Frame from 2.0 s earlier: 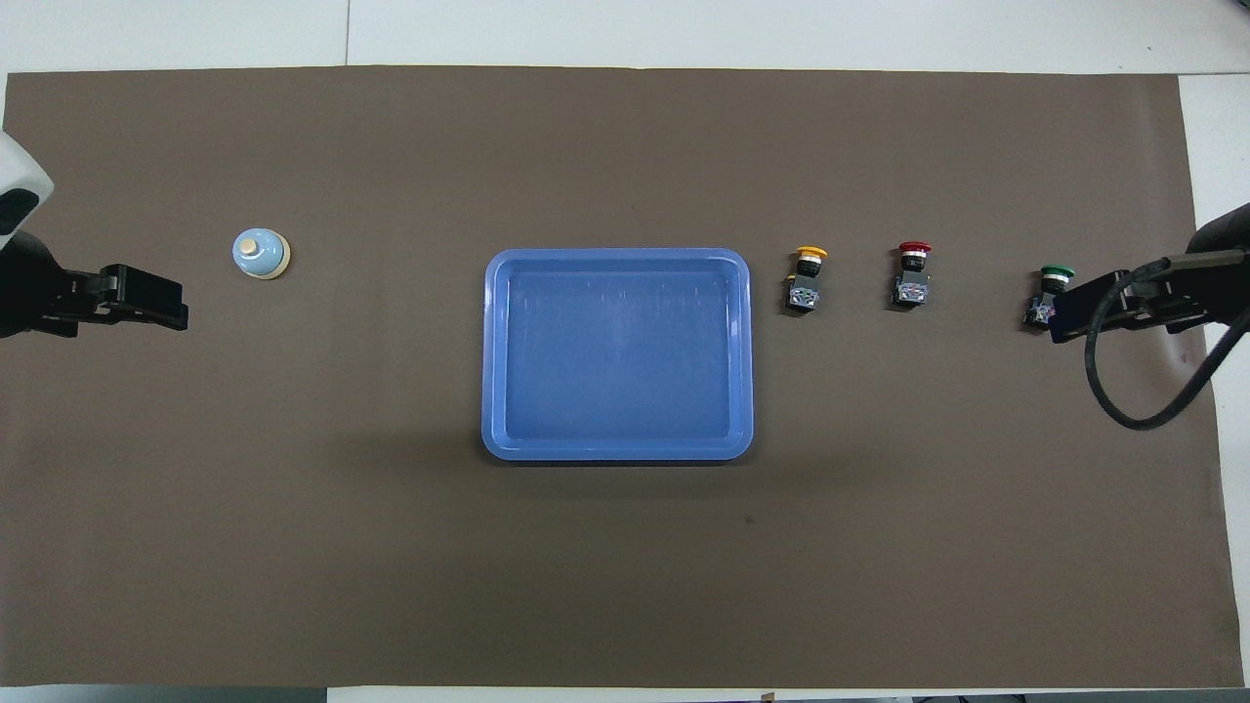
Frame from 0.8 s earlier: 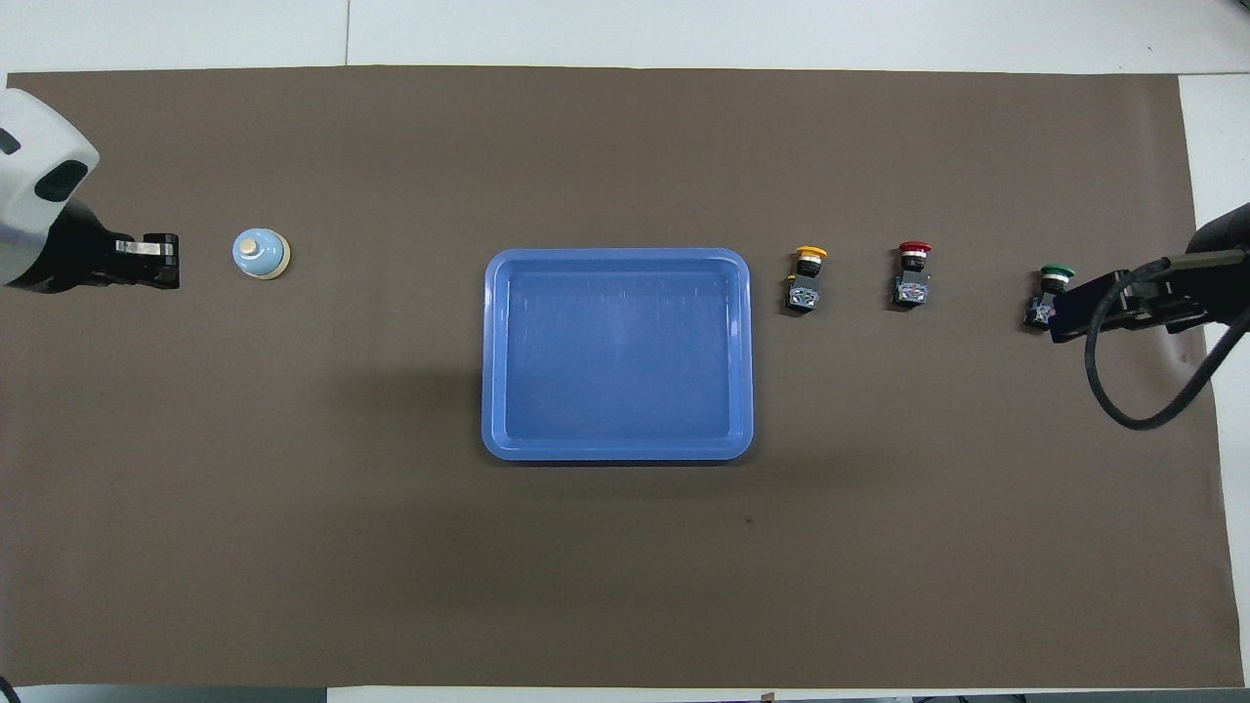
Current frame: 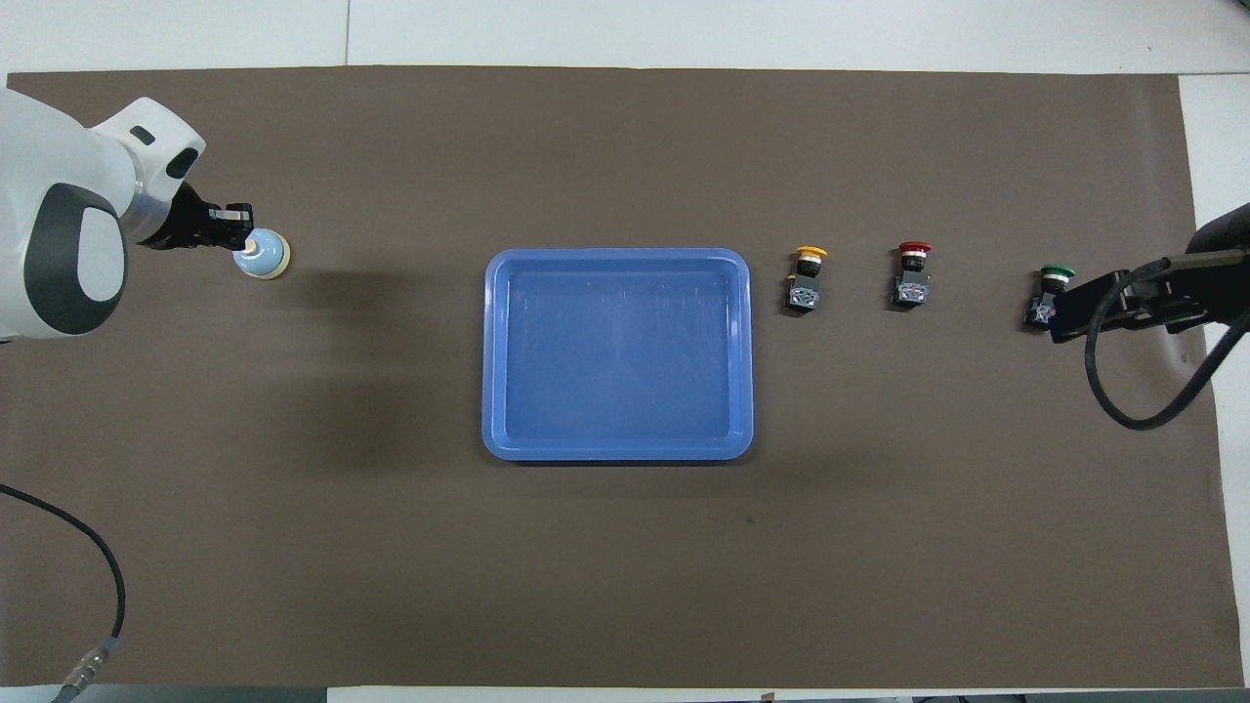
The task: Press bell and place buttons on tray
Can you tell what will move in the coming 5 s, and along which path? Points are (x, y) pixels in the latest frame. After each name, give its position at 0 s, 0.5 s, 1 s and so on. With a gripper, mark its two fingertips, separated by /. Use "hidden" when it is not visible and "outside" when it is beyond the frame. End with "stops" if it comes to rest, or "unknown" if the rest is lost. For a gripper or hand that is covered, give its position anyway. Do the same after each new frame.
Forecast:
robot's left gripper: (227, 243)/(227, 243) (223, 242)/(222, 242) (235, 244)/(235, 244) (236, 246)/(236, 246) (174, 254)/(174, 255) (119, 284)/(71, 291) (158, 299)/(49, 310) (163, 309)/(57, 321) (178, 313)/(77, 324) (186, 319)/(82, 330) (186, 319)/(83, 331)
robot's right gripper: (1167, 320)/(1059, 329) (1167, 320)/(1059, 329) (1167, 320)/(1059, 329) (1167, 320)/(1059, 329) (1166, 320)/(1059, 329) (1132, 306)/(1029, 316) (979, 297)/(891, 296) (871, 274)/(799, 267) (846, 278)/(778, 271) (836, 287)/(777, 281) (823, 287)/(795, 283)

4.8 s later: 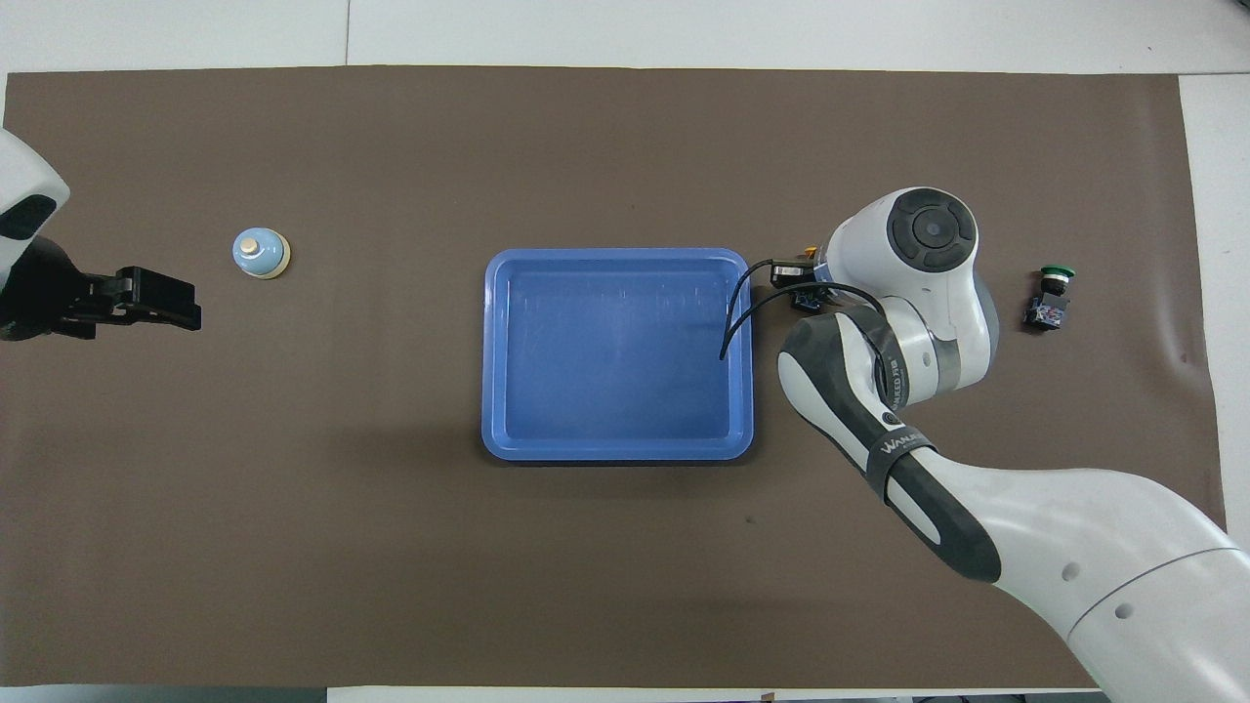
yellow-capped push button: (805, 279) hidden hidden hidden hidden (691, 355) (691, 355) (691, 355) (691, 355) (691, 355) hidden
robot's right gripper: (820, 288)/(791, 285) (813, 278)/(782, 276) (712, 332)/(681, 334) (707, 360)/(670, 361) (785, 325)/(708, 317) (964, 261)/(887, 257) (942, 263)/(873, 259) (921, 274)/(879, 272) (914, 279)/(884, 278) (850, 251)/(816, 250) (665, 319)/(631, 317)

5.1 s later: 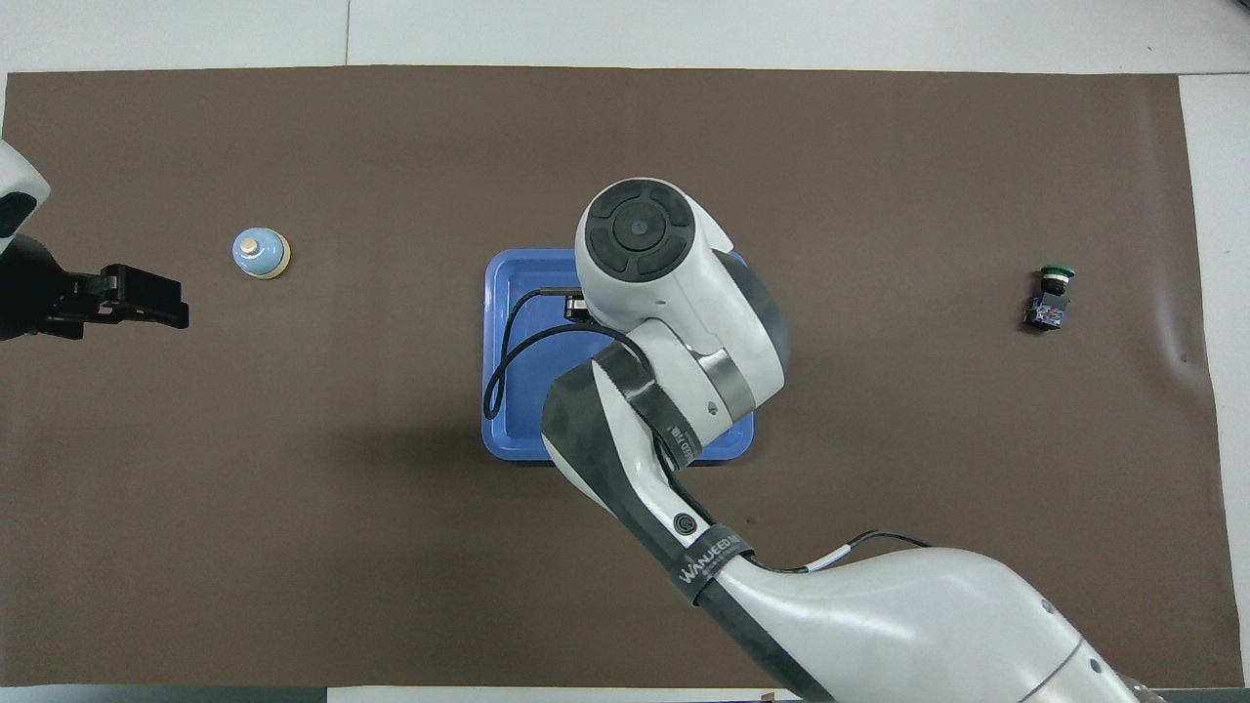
green-capped push button: (1051, 297) (1051, 297) (1051, 297) (1051, 297) hidden (1051, 297) (1051, 297) (1033, 287) (982, 261) (867, 248) hidden
robot's right gripper: (646, 325)/(612, 323) (644, 338)/(613, 336) (655, 352)/(595, 342) (810, 283)/(732, 263) (1017, 260)/(938, 242) (1112, 308)/(1038, 287) (1087, 325)/(1018, 304) (1063, 324)/(1029, 313) (1036, 310)/(1005, 303) (877, 284)/(841, 282) (669, 337)/(634, 335)

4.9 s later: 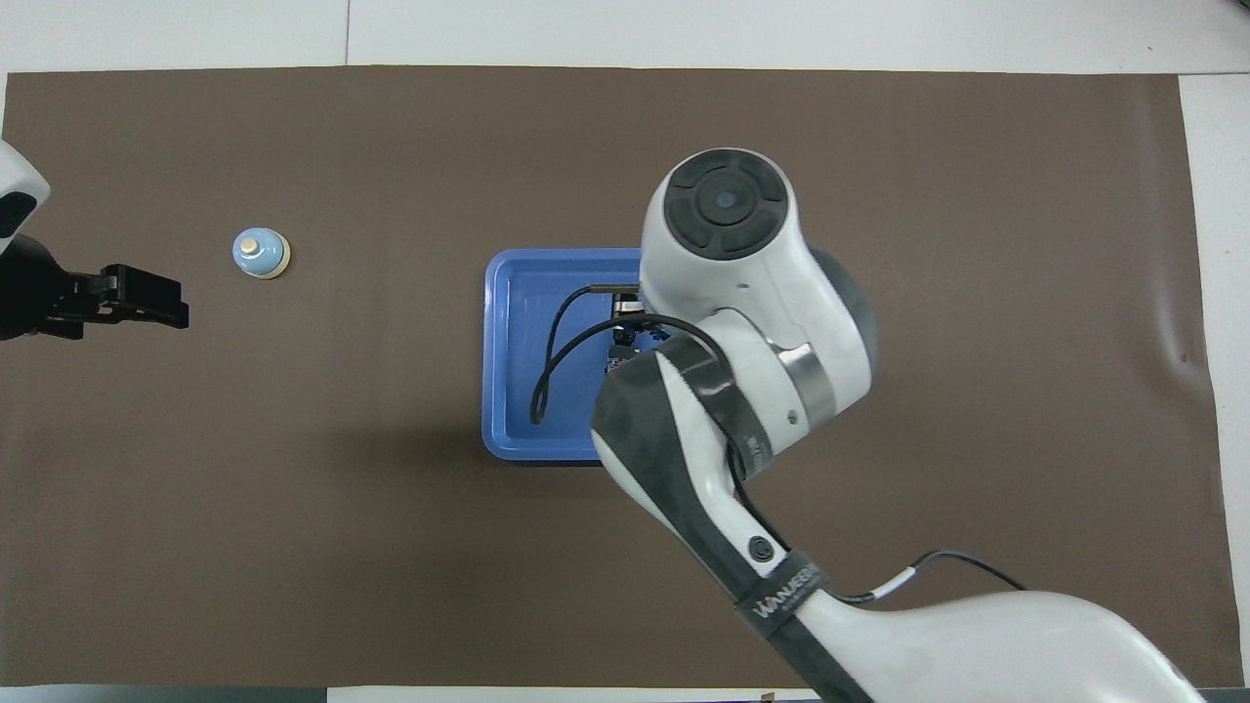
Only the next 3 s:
robot's right gripper: (688, 333)/(653, 331) (584, 360)/(553, 359) (580, 378)/(549, 378) (623, 354)/(549, 341) (886, 255)/(796, 239) (1089, 247)/(990, 245) (1187, 307)/(1078, 305)

